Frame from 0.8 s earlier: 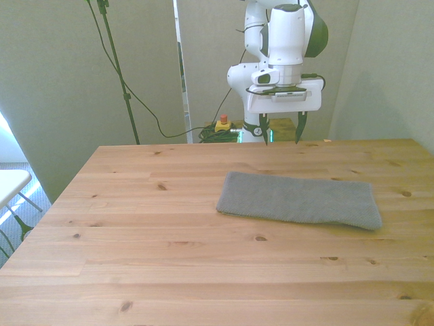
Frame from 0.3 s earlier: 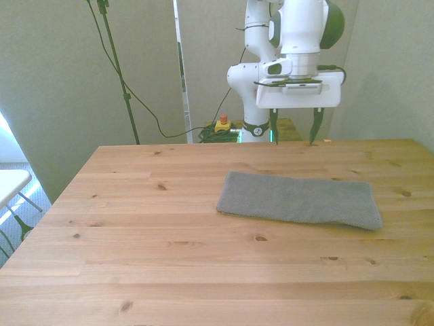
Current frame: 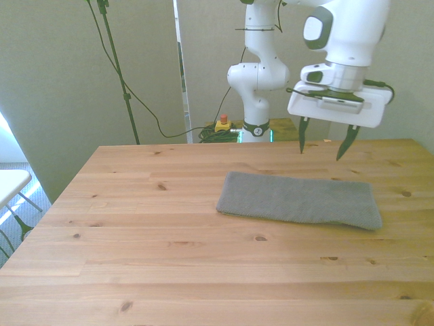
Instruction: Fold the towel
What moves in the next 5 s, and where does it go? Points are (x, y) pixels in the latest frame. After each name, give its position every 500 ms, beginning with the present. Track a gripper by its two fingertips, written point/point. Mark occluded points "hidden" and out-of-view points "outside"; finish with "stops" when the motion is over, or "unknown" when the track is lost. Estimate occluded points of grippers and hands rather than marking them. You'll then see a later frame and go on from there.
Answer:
gray towel: (299, 200) (299, 200) (299, 200) (299, 200) (299, 200) (299, 200) (299, 200) (299, 198) (297, 186) (276, 185) (264, 186)
gripper: (302, 151)/(335, 157) (332, 175)/(362, 189) (363, 187)/(389, 204) (365, 191)/(389, 208) (348, 190)/(371, 208) (340, 190)/(362, 207) (344, 195)/(359, 206) (347, 189)/(352, 192) (337, 161)/(337, 161) (292, 148)/(292, 148) (250, 163)/(250, 163)

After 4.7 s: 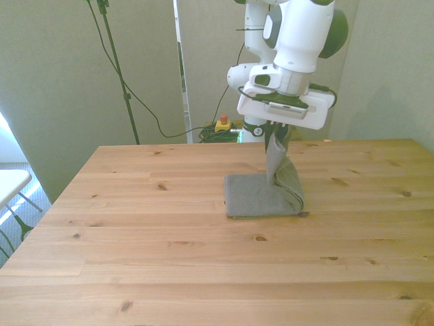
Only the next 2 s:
gray towel: (267, 184) (262, 187) (258, 190) (256, 191) (255, 192)
gripper: (269, 152)/(269, 152) (248, 168)/(248, 168) (242, 172)/(242, 172) (232, 169)/(241, 164) (233, 132)/(249, 120)

